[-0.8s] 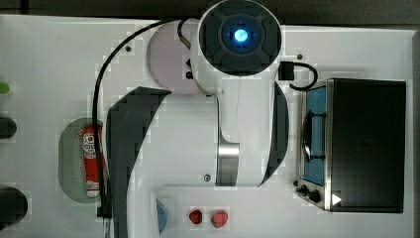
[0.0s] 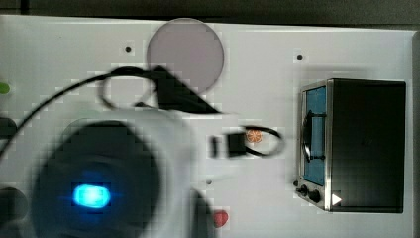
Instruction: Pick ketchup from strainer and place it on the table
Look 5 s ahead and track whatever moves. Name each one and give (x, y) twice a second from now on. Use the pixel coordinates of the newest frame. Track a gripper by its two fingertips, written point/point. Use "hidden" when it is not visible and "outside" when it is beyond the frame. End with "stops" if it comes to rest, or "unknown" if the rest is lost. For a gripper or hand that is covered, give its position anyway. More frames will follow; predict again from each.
red ketchup bottle: hidden (94, 158) (94, 158) (94, 158) (94, 158) (94, 158) (91, 157) (85, 158) (70, 155) hidden hidden
gripper: (198, 153)/(157, 120) (104, 142)/(62, 128) (55, 171)/(15, 169) (76, 159)/(42, 161) (90, 161)/(59, 162) (97, 158)/(69, 159) (96, 154)/(77, 154) (94, 158)/(74, 157) (75, 158)/(52, 155) (91, 146)/(66, 143) (158, 114)/(133, 111)

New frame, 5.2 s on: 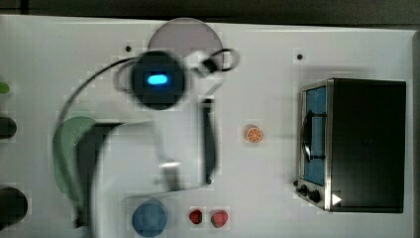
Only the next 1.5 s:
red ketchup bottle: hidden (245, 112) (236, 133) (224, 139)
gripper: (197, 107)/(172, 104) (259, 122)/(236, 115) (240, 142)/(219, 137) (233, 139)/(205, 133)

